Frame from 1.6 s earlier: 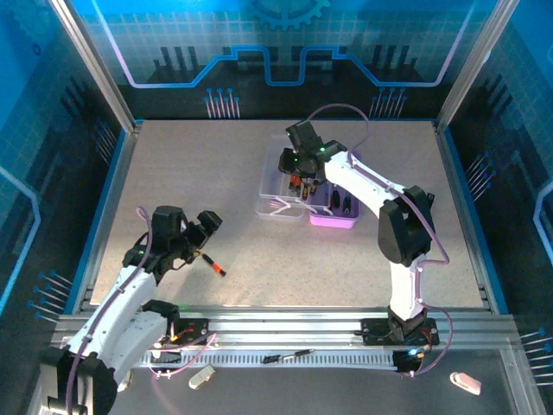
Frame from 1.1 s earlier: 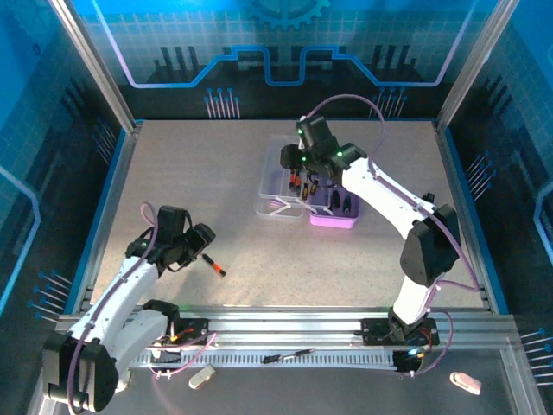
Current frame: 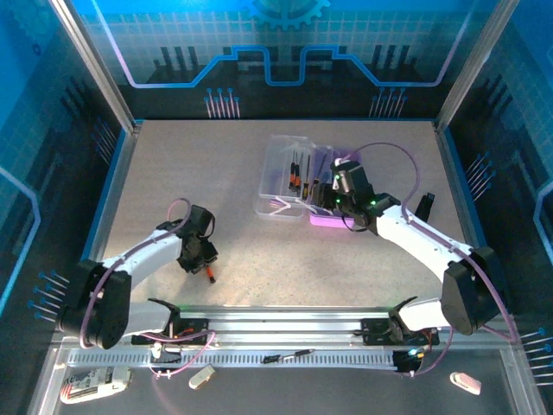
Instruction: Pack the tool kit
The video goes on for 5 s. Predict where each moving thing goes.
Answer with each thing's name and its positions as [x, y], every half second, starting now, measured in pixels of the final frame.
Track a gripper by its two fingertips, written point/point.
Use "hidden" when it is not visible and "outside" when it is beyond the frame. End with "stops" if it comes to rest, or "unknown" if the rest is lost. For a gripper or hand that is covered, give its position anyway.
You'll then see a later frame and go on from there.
orange and black screwdriver: [207, 267] [224, 237] [241, 206] [258, 176] [278, 174] [287, 173] stops
robot's left gripper: [202, 265]/[209, 260] [203, 264]/[206, 263] [212, 229]/[213, 229] [257, 170]/[259, 170] [284, 166]/[285, 167] [288, 166]/[289, 166] [287, 170]/[289, 170] [284, 170]/[292, 172] [259, 161]/[270, 162] [240, 193]/[247, 190] [252, 196]/[258, 193]
robot's right gripper: [317, 192]/[331, 193] [320, 192]/[334, 193] [327, 189]/[342, 191] [339, 192]/[354, 195] [353, 198]/[368, 202] [355, 203]/[369, 208] [356, 204]/[371, 208] [356, 204]/[371, 208] [358, 201]/[373, 206] [355, 192]/[365, 197] [353, 193]/[363, 198]

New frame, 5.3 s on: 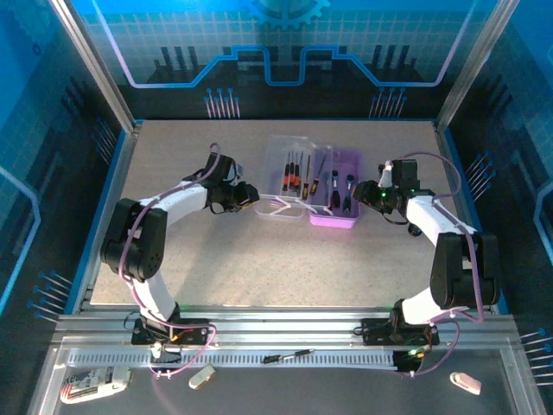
orange and black screwdriver: [286, 175] [286, 175] [276, 180] [267, 183] [261, 185] [271, 186] hidden hidden hidden hidden hidden
purple toolbox with clear lid: [308, 182] [308, 182] [298, 186] [282, 190] [269, 192] [270, 191] [274, 190] [277, 190] [280, 189] [285, 191] [288, 193]
robot's left gripper: [252, 202]/[258, 200] [257, 205]/[257, 205] [246, 212]/[246, 212] [227, 214]/[227, 214] [217, 211]/[218, 211] [227, 200]/[237, 199] [257, 191]/[267, 190] [283, 192]/[292, 191] [290, 193]/[301, 192] [289, 191]/[303, 190] [263, 179]/[286, 178]
robot's right gripper: [355, 193]/[365, 198] [354, 201]/[362, 205] [357, 194]/[365, 199] [340, 207]/[347, 210] [322, 216]/[328, 219] [318, 216]/[324, 219] [316, 216]/[322, 219] [315, 217]/[321, 219] [317, 214]/[323, 217] [320, 212]/[326, 215] [323, 209]/[329, 212]

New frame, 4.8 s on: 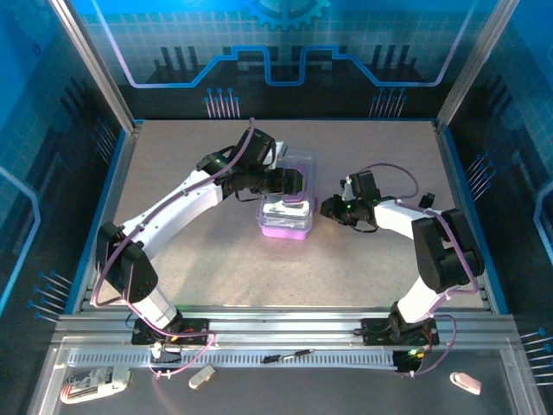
purple toolbox with clear lid: [288, 193] [288, 194] [288, 194] [282, 193] [273, 193] stops
robot's left gripper: [279, 186]/[299, 185] [256, 182]/[286, 183] [260, 188]/[290, 189] [262, 192]/[284, 191] [250, 194]/[269, 190] stops
robot's right gripper: [321, 211]/[327, 214] [327, 206]/[335, 210] [332, 209]/[341, 213] [332, 209]/[341, 214] [319, 203]/[328, 209] [304, 195]/[311, 202] [302, 193]/[308, 201] [302, 190]/[306, 198] [305, 189]/[309, 197] [307, 189]/[311, 196] [307, 183]/[312, 189]

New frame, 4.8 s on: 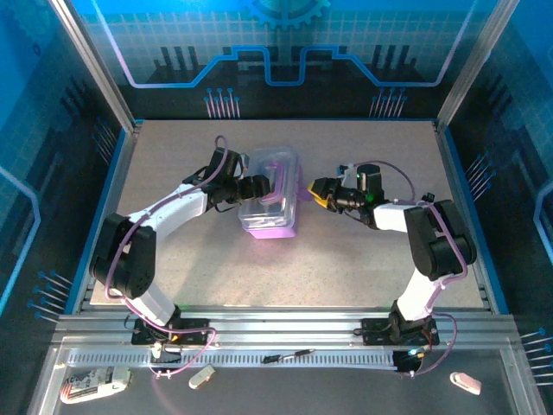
robot's right gripper: [308, 188]/[312, 195] [295, 175]/[300, 180] [299, 169]/[304, 174] [329, 182]/[332, 186] [309, 198]/[313, 203] [304, 193]/[308, 198] [301, 189]/[305, 194] [297, 179]/[300, 186] [298, 182]/[301, 189] [296, 186]/[300, 195] [295, 183]/[298, 192]

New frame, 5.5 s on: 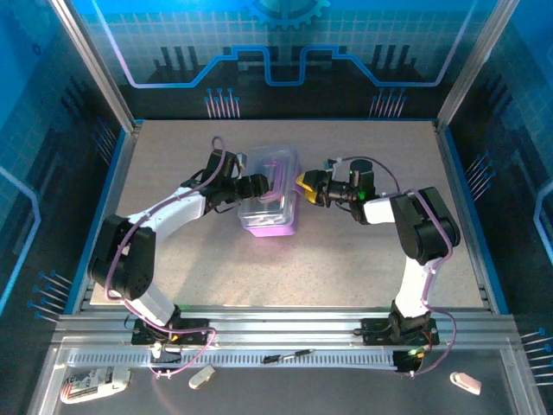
purple toolbox with clear lid: [269, 190] [269, 190] [269, 190] [269, 190] [269, 190] [268, 189] [270, 189] [283, 197] [288, 197] [294, 196] [294, 196]
robot's left gripper: [247, 192]/[265, 188] [247, 192]/[265, 188] [247, 192]/[265, 188] [247, 192]/[265, 188] [247, 192]/[265, 188] [248, 192]/[266, 187] [249, 190]/[269, 186] [260, 200]/[285, 193] [267, 200]/[293, 193] [271, 195]/[296, 188] [244, 167]/[274, 167]
robot's right gripper: [297, 181]/[300, 190] [297, 183]/[300, 189] [299, 186]/[301, 192] [299, 189]/[303, 194] [299, 189]/[303, 193] [298, 189]/[301, 192] [300, 189]/[304, 193] [311, 201]/[316, 206] [318, 204]/[323, 209] [324, 202]/[331, 209] [341, 165]/[361, 176]

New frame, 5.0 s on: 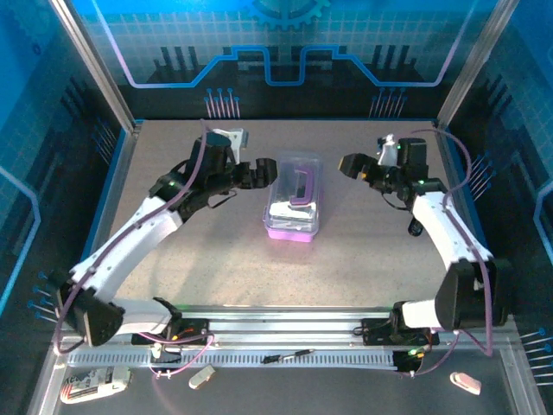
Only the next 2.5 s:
robot's left gripper: [243, 167]/[273, 167] [205, 190]/[238, 193] [191, 195]/[222, 199] [176, 197]/[205, 196] [180, 191]/[209, 191] [181, 191]/[209, 191]
robot's right gripper: [341, 165]/[362, 175] [347, 186]/[377, 180] [350, 199]/[379, 189] [354, 208]/[382, 201] [360, 191]/[390, 189] [360, 192]/[390, 190]

